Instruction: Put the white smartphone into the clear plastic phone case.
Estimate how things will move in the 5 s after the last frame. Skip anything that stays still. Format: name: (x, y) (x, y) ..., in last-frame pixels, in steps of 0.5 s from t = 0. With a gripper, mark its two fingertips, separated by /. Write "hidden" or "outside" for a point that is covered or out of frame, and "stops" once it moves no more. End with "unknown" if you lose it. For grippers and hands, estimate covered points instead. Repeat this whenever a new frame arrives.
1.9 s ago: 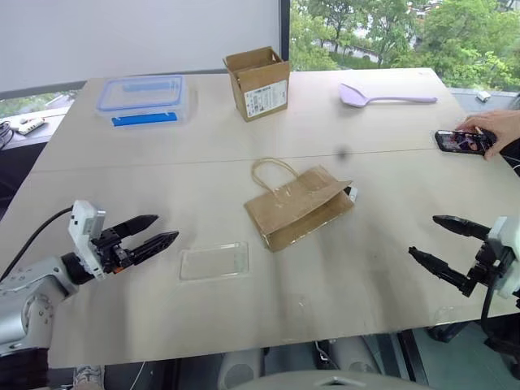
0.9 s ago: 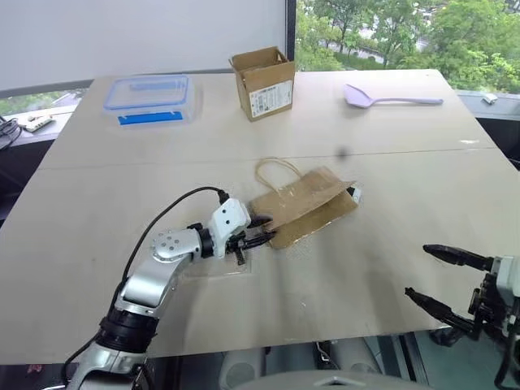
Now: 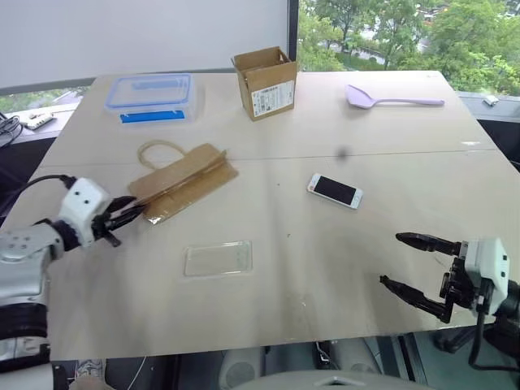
brown paper bag: (183, 180) (167, 180) (170, 178) stops
clear plastic phone case: (214, 261) (214, 261) (214, 261) (228, 257) (261, 241) (282, 233) stops
left gripper: (136, 197)/(147, 206) (206, 215)/(221, 236) (213, 252)/(220, 275) (233, 268)/(235, 275) (271, 254)/(272, 257) (298, 242)/(300, 253) (273, 218)/(285, 248) (249, 225)/(265, 259) (238, 233)/(254, 268) (223, 241)/(240, 273) (218, 242)/(235, 275)
right gripper: (396, 236)/(379, 278) (394, 240)/(377, 281) (393, 245)/(376, 286) (392, 244)/(374, 285) (398, 241)/(377, 279) (398, 221)/(376, 254) (368, 186)/(349, 213) (348, 180)/(332, 204) (342, 183)/(329, 204) (314, 196)/(308, 208) (320, 189)/(310, 206)

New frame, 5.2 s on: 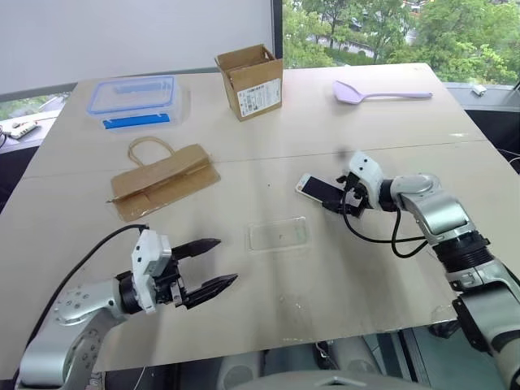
white smartphone: (323, 192) (323, 188) (309, 192) (292, 215) (292, 228) (292, 233) stops
left gripper: (221, 241)/(238, 275) (219, 236)/(235, 272) (220, 232)/(237, 268) (217, 236)/(234, 271) (212, 243)/(229, 277) (211, 244)/(228, 279) (211, 244)/(228, 279) (213, 245)/(230, 280) (220, 248)/(231, 270) (228, 252)/(231, 256) (228, 254)/(229, 257)
right gripper: (336, 180)/(322, 204) (336, 183)/(324, 202) (321, 185)/(312, 207) (302, 201)/(299, 229) (300, 212)/(301, 241) (299, 215)/(301, 245) (297, 217)/(302, 248) (295, 216)/(300, 252) (290, 219)/(293, 244) (282, 228)/(283, 233) (277, 234)/(278, 238)

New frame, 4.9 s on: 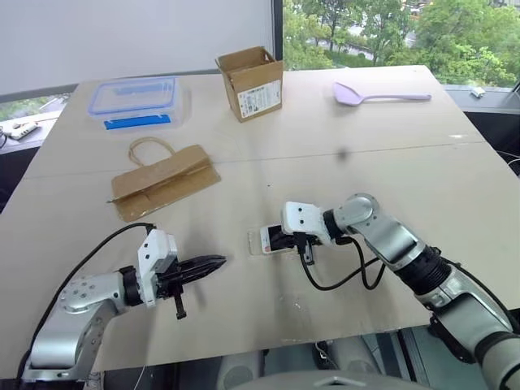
white smartphone: (292, 236) (296, 236) (297, 234) (283, 235) (278, 235) (275, 236) (275, 236) (275, 237) (274, 238) (274, 240) (276, 243)
left gripper: (225, 257)/(227, 260) (238, 245)/(240, 247) (249, 241)/(250, 243) (248, 240)/(250, 243) (245, 240)/(247, 242) (246, 239)/(247, 242) (263, 236)/(265, 239) (264, 240)/(266, 242) (267, 240)/(269, 243) (267, 242)/(268, 246) (266, 244)/(268, 247)
right gripper: (271, 239)/(271, 243) (305, 214)/(305, 218) (327, 222)/(327, 225) (312, 225)/(312, 228) (307, 223)/(307, 226) (305, 222)/(305, 225) (305, 214)/(305, 217) (295, 225)/(296, 228) (293, 227)/(294, 230) (290, 231)/(291, 234) (289, 232)/(290, 235)

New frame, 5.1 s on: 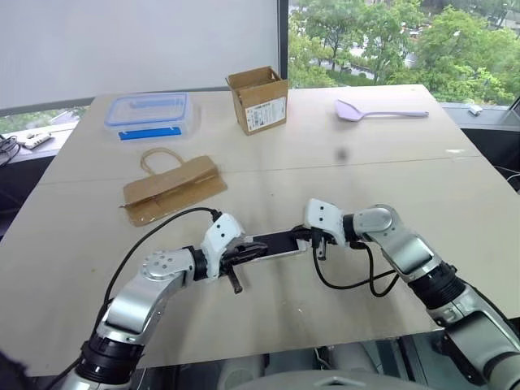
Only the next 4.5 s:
left gripper: (266, 245)/(268, 248) (275, 242)/(277, 245) (283, 240)/(285, 243) (276, 238)/(278, 241) (257, 243)/(258, 245) (256, 245)/(258, 248) (255, 247)/(257, 251) (253, 246)/(256, 251) (242, 232)/(254, 245) (231, 217)/(252, 239)
right gripper: (289, 232)/(290, 235) (294, 236)/(295, 239) (296, 239)/(297, 242) (292, 240)/(293, 243) (294, 240)/(294, 244) (292, 240)/(292, 244) (292, 240)/(292, 244) (297, 237)/(296, 244) (322, 226)/(313, 243) (346, 214)/(330, 242)

